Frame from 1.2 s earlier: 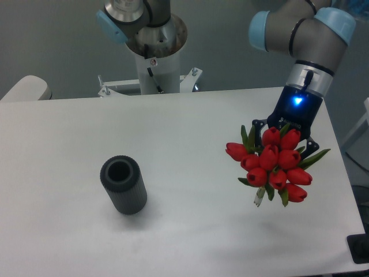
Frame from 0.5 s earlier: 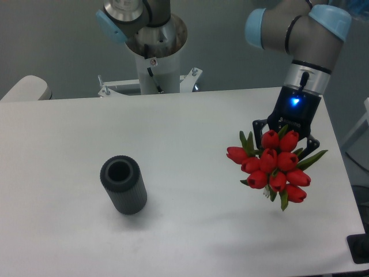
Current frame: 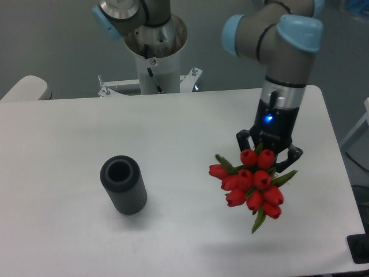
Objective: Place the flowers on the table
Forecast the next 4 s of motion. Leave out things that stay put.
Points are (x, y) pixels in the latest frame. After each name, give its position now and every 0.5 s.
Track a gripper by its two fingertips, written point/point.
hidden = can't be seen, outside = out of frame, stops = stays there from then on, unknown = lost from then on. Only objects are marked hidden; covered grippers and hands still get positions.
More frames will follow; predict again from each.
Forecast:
red tulip bouquet: (255, 182) (247, 178) (240, 173) (232, 168) (225, 171) (218, 175) (214, 176) stops
gripper: (265, 184)/(253, 179) (254, 184)/(243, 179) (251, 168)/(242, 163) (246, 159)/(238, 154) (235, 164)/(228, 158) (228, 171)/(220, 164) (267, 180)/(238, 164) (302, 184)/(267, 167) (335, 173)/(303, 150)

